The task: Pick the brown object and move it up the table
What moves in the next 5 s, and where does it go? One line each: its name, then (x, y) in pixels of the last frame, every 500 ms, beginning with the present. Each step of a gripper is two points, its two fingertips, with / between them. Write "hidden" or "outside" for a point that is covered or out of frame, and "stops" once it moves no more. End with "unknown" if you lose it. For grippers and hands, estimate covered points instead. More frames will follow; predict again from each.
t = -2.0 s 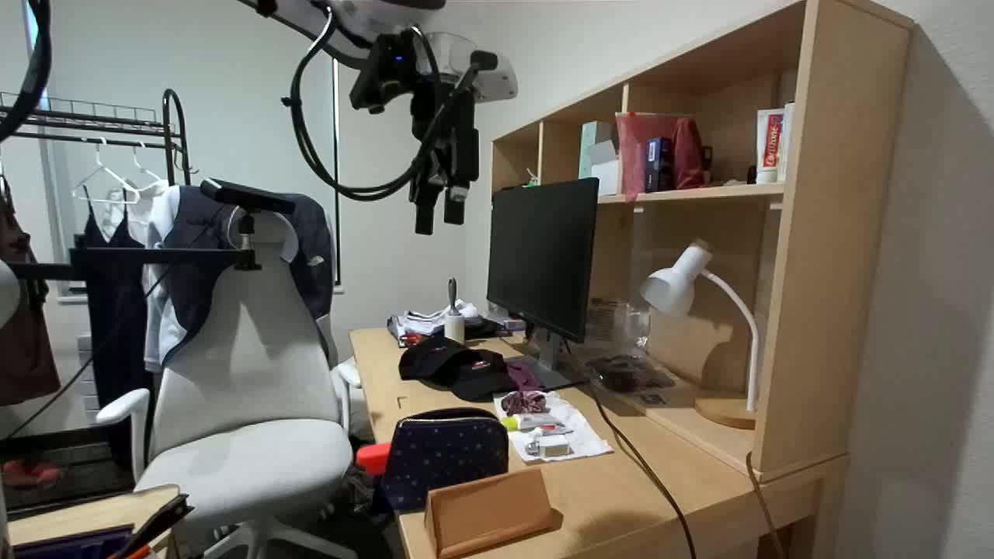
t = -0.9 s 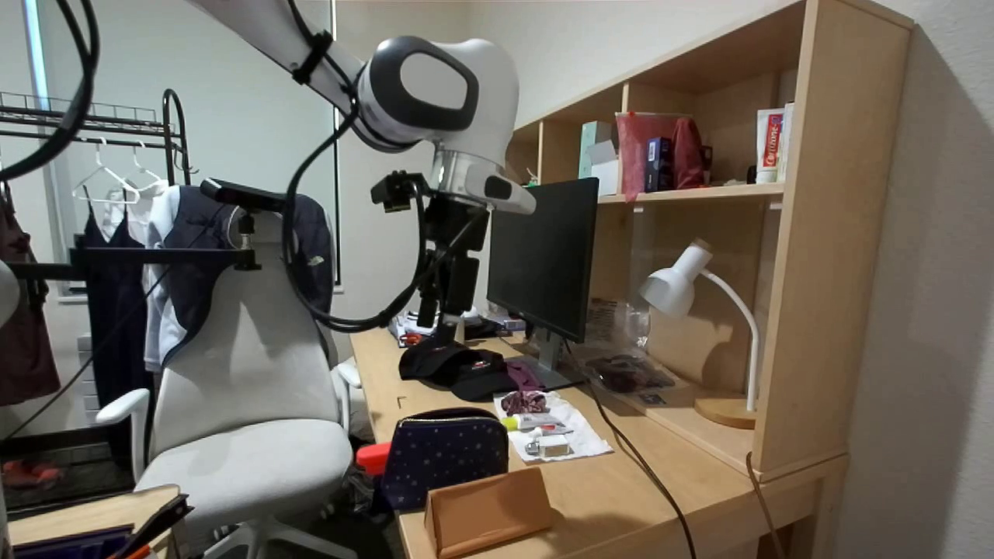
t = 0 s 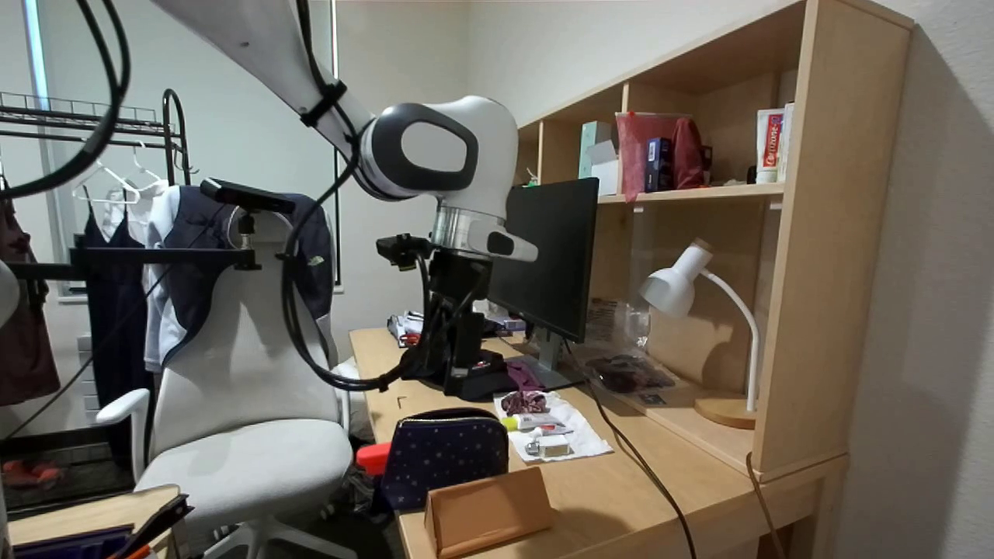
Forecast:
brown triangular case: (488, 512) (488, 512) (488, 512) (488, 512) (488, 510) (489, 502) (494, 471) (546, 412) (586, 388) (619, 380) (652, 372)
gripper: (452, 394)/(435, 372) (461, 478)/(446, 440) (469, 523)/(449, 479) (466, 546)/(443, 501) (466, 547)/(445, 511) (462, 541)/(447, 516) (468, 504)/(451, 481) (523, 443)/(505, 424) (547, 425)/(527, 409) (588, 409)/(566, 394) (641, 406)/(619, 393)

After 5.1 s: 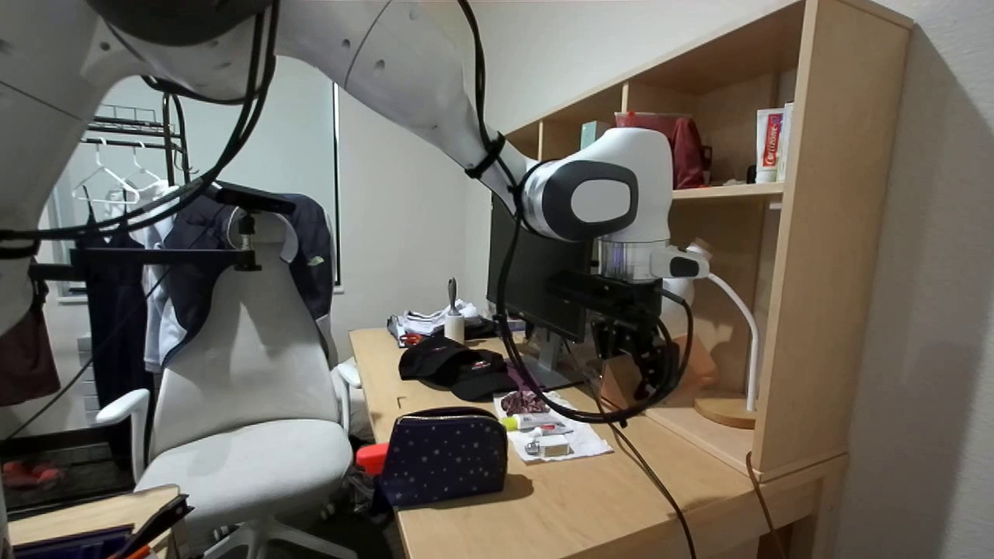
brown triangular case: (657, 371) (641, 377) (624, 384) (638, 385) (652, 387) (655, 395) (669, 411) (659, 427) (666, 430) (675, 424) (677, 444)
gripper: (641, 406)/(619, 392) (616, 412)/(603, 398) (589, 404)/(585, 391) (586, 412)/(587, 400) (619, 399)/(623, 387) (620, 407)/(626, 395) (633, 420)/(643, 408) (622, 428)/(634, 416) (631, 427)/(646, 416) (643, 419)/(657, 408) (642, 441)/(656, 430)

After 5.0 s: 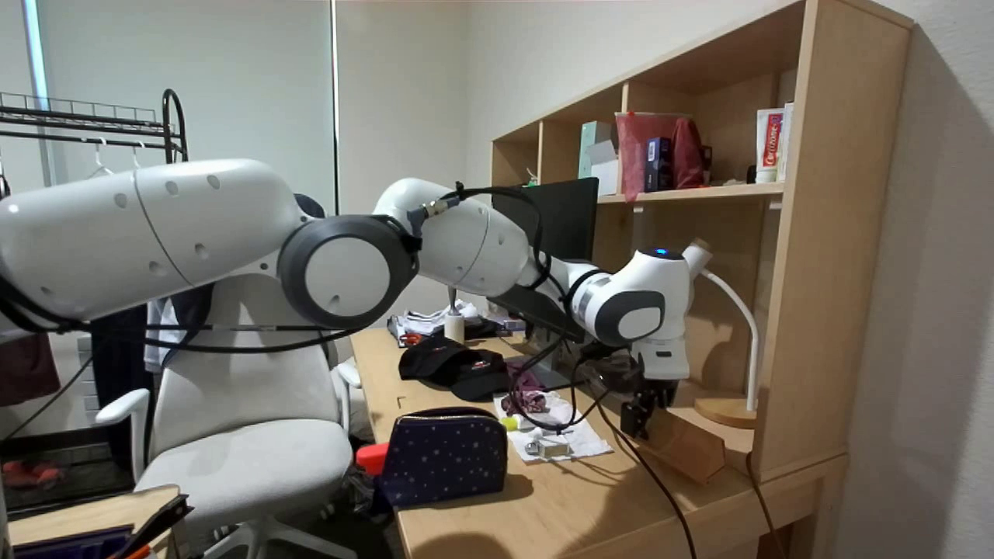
gripper: (642, 441)/(656, 430) (643, 456)/(658, 445) (641, 456)/(661, 443) (637, 449)/(667, 428) (629, 452)/(658, 433) (628, 455)/(650, 442) (625, 451)/(647, 440) (620, 451)/(650, 437) (624, 430)/(657, 413) (643, 384)/(673, 366) (642, 345)/(666, 329)

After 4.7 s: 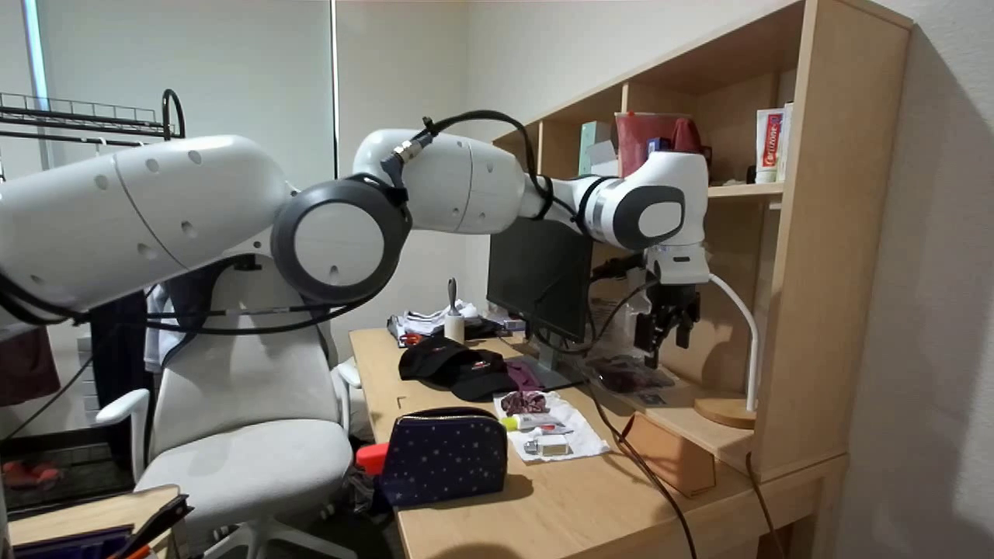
gripper: (652, 367)/(682, 348) (627, 328)/(644, 311) (586, 321)/(598, 307) (576, 322)/(587, 310) (580, 323)/(591, 311) (611, 335)/(626, 324) (600, 341)/(614, 332) (605, 341)/(609, 328) (606, 343)/(606, 331) (625, 394)/(608, 379) (646, 377)/(623, 365)

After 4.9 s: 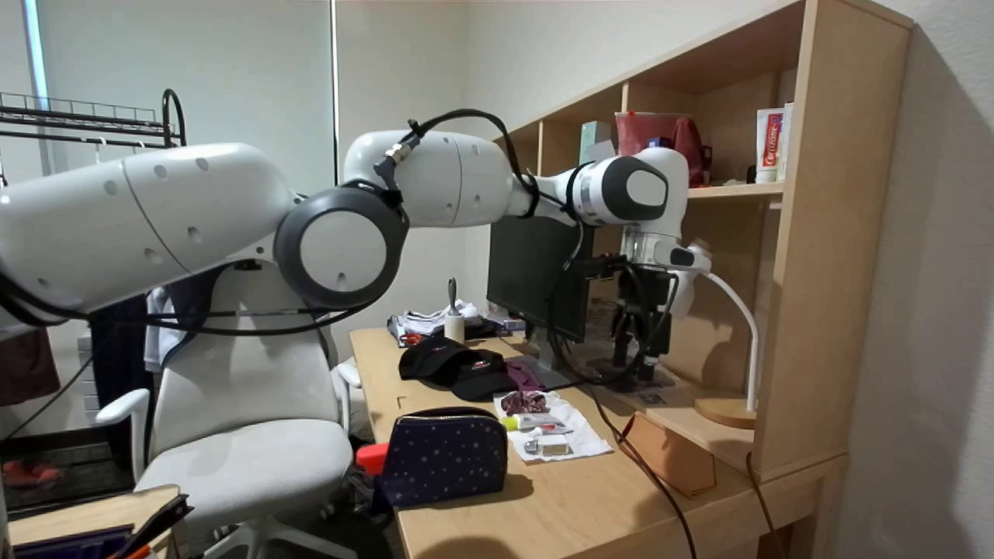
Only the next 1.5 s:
gripper: (644, 380)/(621, 368) (650, 370)/(626, 358) (647, 352)/(622, 341) (612, 345)/(589, 335)

